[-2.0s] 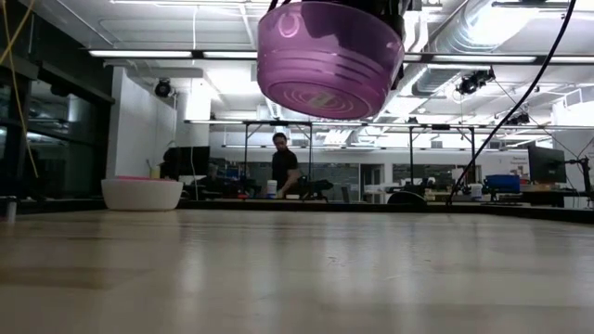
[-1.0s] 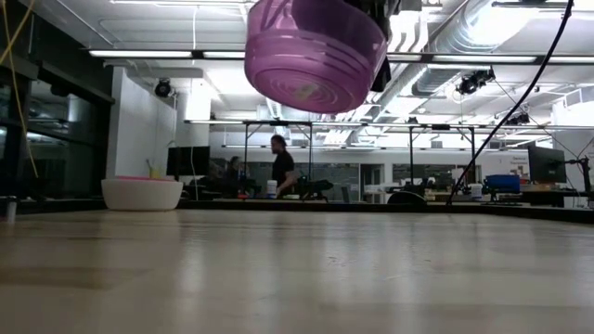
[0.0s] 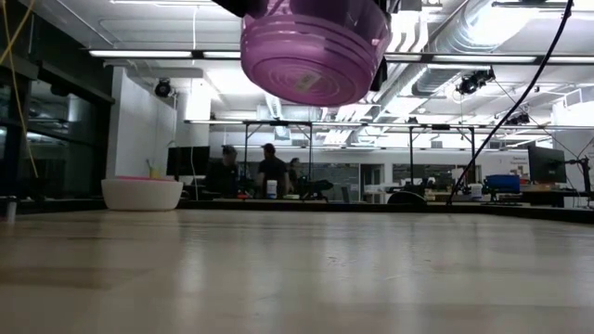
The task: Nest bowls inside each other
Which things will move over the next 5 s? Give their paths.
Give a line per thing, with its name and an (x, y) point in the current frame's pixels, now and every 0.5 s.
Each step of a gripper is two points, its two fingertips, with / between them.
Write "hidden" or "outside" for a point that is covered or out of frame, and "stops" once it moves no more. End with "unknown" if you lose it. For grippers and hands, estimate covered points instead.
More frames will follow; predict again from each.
purple plastic bowl: (316, 44) (310, 32) (299, 25) (288, 17) (268, 33) (241, 93) (213, 141) (180, 136) (159, 147) (154, 168) (147, 181)
robot's left gripper: (261, 18)/(247, 14) (250, 12)/(248, 12) (243, 12)/(243, 12) (225, 2)/(225, 2) outside (195, 49)/(195, 49) (197, 129)/(197, 129) (175, 127)/(175, 127) (167, 132)/(167, 132) (165, 158)/(165, 158) (152, 179)/(152, 179)
robot's right gripper: (322, 98)/(322, 98) (318, 89)/(318, 89) (311, 72)/(312, 81) (310, 36)/(312, 66) outside/(311, 26) outside outside outside outside outside outside

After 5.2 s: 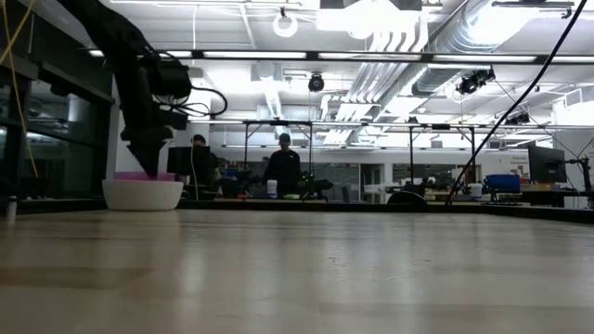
robot's left gripper: (152, 176)/(153, 177) (150, 162)/(151, 162) (173, 127)/(173, 126) (184, 86)/(182, 84) (165, 67)/(162, 64) (166, 62)/(164, 58) (174, 53)/(172, 48) stops
robot's right gripper: outside outside outside (417, 56)/(417, 76) (423, 97)/(423, 109) (502, 95)/(495, 108) (544, 87)/(524, 106) outside/(555, 81) outside/(561, 83) outside/(567, 82) outside

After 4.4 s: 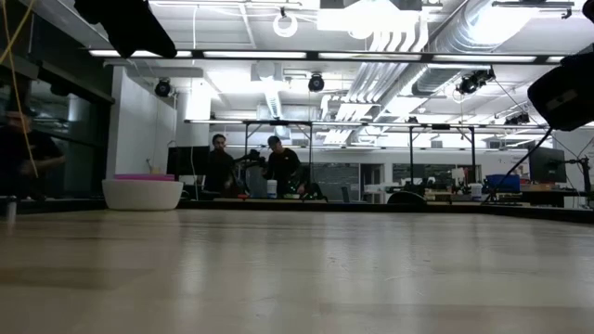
robot's left gripper: (175, 52)/(173, 47) (175, 52)/(173, 47) (175, 52)/(174, 47) (179, 47)/(178, 42) (182, 43)/(180, 38) (183, 41)/(182, 36) (183, 41)/(182, 36) (164, 77)/(162, 73) (129, 101)/(123, 98) (76, 89)/(62, 84) (68, 98)/(54, 94)
robot's right gripper: outside/(567, 75) outside/(590, 95) outside outside outside outside outside stops

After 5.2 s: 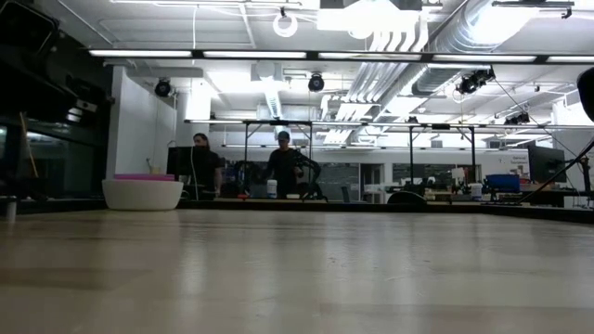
robot's left gripper: (65, 102)/(51, 98) (32, 96)/(13, 92) (25, 97)/(6, 92) (12, 95)/outside (17, 96)/outside stops

